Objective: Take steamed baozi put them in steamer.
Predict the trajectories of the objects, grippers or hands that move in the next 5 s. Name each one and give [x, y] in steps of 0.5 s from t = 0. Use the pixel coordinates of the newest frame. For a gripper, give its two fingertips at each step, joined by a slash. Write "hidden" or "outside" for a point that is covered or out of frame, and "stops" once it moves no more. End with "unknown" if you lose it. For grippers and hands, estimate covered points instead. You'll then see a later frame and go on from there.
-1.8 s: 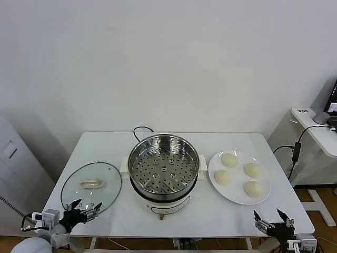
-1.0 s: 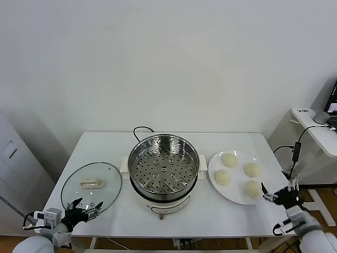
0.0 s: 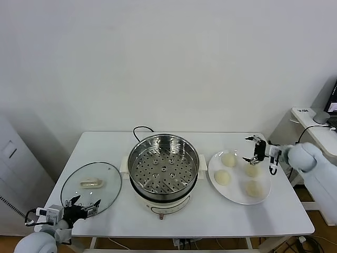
white baozi: [230, 160] [230, 160] [230, 160] [230, 160] [230, 160] [230, 153] [213, 135] [186, 126] [167, 132] [163, 145] [164, 150]
robot's right gripper: [246, 141]/[243, 158] [237, 147]/[240, 164] [232, 150]/[237, 166] [229, 153]/[232, 165] [230, 157]/[232, 166] [232, 150]/[235, 158] [210, 122]/[215, 130] [178, 117]/[188, 124] [162, 132]/[172, 136] [159, 146]/[170, 149] [159, 152]/[172, 155]

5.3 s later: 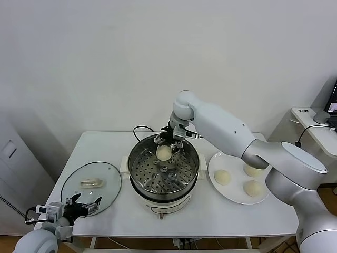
white baozi: [222, 177] [222, 177] [222, 177] [222, 177] [222, 177] [222, 177] [222, 176] [221, 166] [214, 145] [181, 139] [157, 151]
robot's right gripper: [157, 150]/[175, 155] [172, 133]/[191, 140] [204, 133]/[220, 147] [219, 148]/[228, 164] [222, 160]/[229, 176] [222, 168]/[228, 183] [222, 174]/[225, 183] [225, 163]/[228, 172] [216, 139]/[220, 148] [180, 135]/[181, 145] [157, 150]/[157, 160]

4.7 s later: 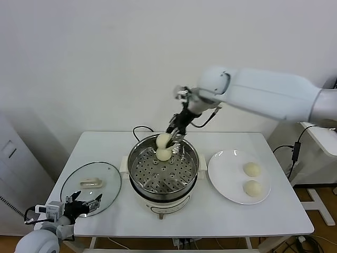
white baozi: [164, 141] [152, 158] [149, 161] [147, 164] [145, 167] stops
white baozi: [253, 189] [253, 189] [253, 189] [253, 189] [253, 189] [253, 189] [253, 189] [253, 189] [253, 189] [248, 178] [237, 163]
robot's right gripper: [167, 140]/[167, 150] [155, 155]/[155, 165] [151, 162]/[150, 172] [155, 154]/[153, 172] [196, 139]/[197, 156] [239, 149]/[245, 166] [250, 163]/[258, 180] [251, 173]/[259, 190] [251, 180]/[258, 195] [252, 185]/[256, 194] [234, 156]/[239, 166]

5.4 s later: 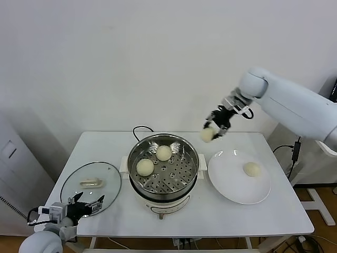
white baozi: [209, 134] [173, 147] [169, 162] [165, 177] [163, 183] stops
robot's right gripper: [203, 131]/[210, 140] [168, 147]/[179, 154] [158, 173]/[171, 176] [157, 184]/[170, 186] [153, 184]/[174, 186] [165, 147]/[184, 156] [221, 126]/[234, 142] [249, 140]/[259, 156] [255, 155]/[263, 172] [253, 161]/[259, 177] [253, 166]/[256, 176]

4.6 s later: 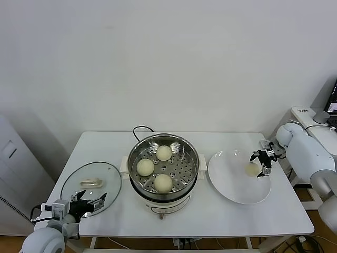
white baozi: [252, 170] [252, 170] [252, 163] [231, 155] [210, 147] [191, 148] [182, 156] [182, 163] [182, 166] stops
robot's left gripper: [85, 192]/[105, 194] [85, 193]/[105, 195] [83, 192]/[104, 194] [83, 191]/[103, 193] [82, 190]/[103, 192] [83, 191]/[103, 193] [83, 191]/[103, 193] [83, 192]/[104, 193] [83, 192]/[104, 193] [81, 189]/[101, 190] [78, 182]/[99, 182]
robot's right gripper: [253, 162]/[259, 177] [253, 166]/[256, 176] [253, 159]/[255, 169] [241, 137]/[244, 148] [213, 136]/[215, 147] [193, 144]/[194, 155] [186, 152]/[185, 164] [188, 160]/[187, 171] [186, 156]/[184, 175] [186, 129]/[180, 145] [205, 103]/[194, 115]

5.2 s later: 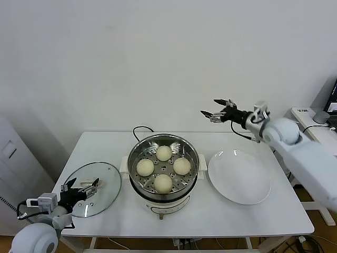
glass lid with cream handle: [91, 189] [91, 189] [91, 189] [91, 189] [91, 189] [91, 189] [91, 189] [90, 188] [81, 179] [71, 164] [70, 154]
robot's left gripper: [76, 180]/[97, 180] [69, 179]/[91, 181] [59, 178]/[81, 186] [64, 178]/[78, 191] [76, 178]/[82, 190] [84, 175]/[87, 186] [89, 170]/[90, 181] [90, 169]/[91, 177] [84, 166]/[84, 167] [70, 149]/[70, 150] [76, 133]/[77, 134]
robot's right gripper: [215, 102]/[202, 112] [241, 116]/[225, 122] [257, 146]/[240, 147] [258, 161]/[241, 161] [257, 166]/[240, 166] [257, 169]/[240, 169] [258, 170]/[241, 170] [260, 170]/[243, 170] [259, 169]/[242, 169] [260, 167]/[243, 168] [261, 164]/[244, 164]

